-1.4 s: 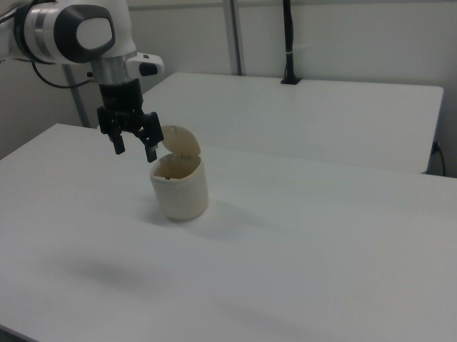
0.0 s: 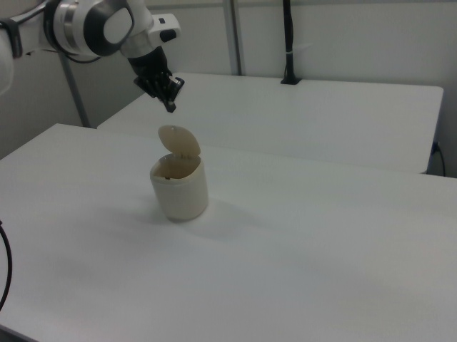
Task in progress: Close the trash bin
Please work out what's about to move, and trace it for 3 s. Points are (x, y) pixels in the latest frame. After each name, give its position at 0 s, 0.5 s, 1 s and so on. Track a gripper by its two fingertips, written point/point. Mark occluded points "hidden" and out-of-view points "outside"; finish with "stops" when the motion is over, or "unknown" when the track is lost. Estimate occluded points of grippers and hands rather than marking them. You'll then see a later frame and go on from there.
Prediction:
cream trash bin lid: (180, 141) (178, 149) (177, 158) (176, 164) stops
gripper: (173, 110)/(173, 110) (190, 110)/(190, 109) (173, 141)/(173, 141) (174, 169)/(174, 169) (173, 171)/(173, 171) (167, 167)/(166, 167) (148, 154)/(123, 150)

